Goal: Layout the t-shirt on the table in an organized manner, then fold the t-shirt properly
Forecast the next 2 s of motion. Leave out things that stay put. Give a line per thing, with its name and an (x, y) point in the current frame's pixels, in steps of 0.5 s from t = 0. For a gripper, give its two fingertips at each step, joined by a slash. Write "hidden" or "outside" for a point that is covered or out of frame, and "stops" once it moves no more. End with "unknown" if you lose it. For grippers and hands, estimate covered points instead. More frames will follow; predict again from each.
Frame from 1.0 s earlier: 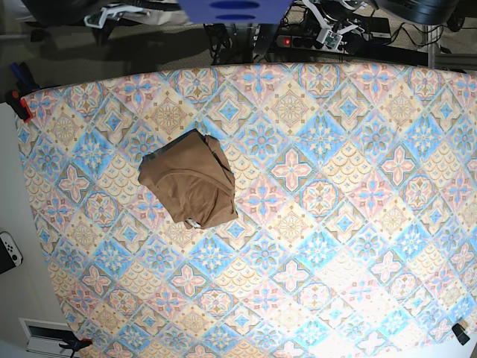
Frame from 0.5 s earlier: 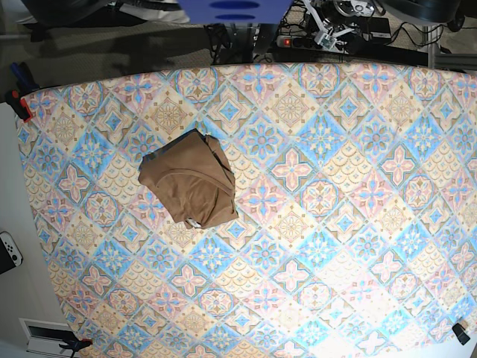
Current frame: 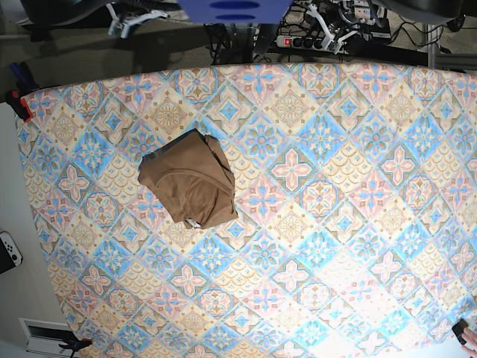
robot's left gripper: (314, 34)/(313, 34) (306, 27)/(306, 26) (301, 33)/(301, 33) (310, 28)/(310, 28) (321, 34)/(321, 34)
robot's right gripper: (130, 26)/(130, 26) outside (154, 16)/(154, 16) (164, 17)/(164, 17) (152, 23)/(152, 23)

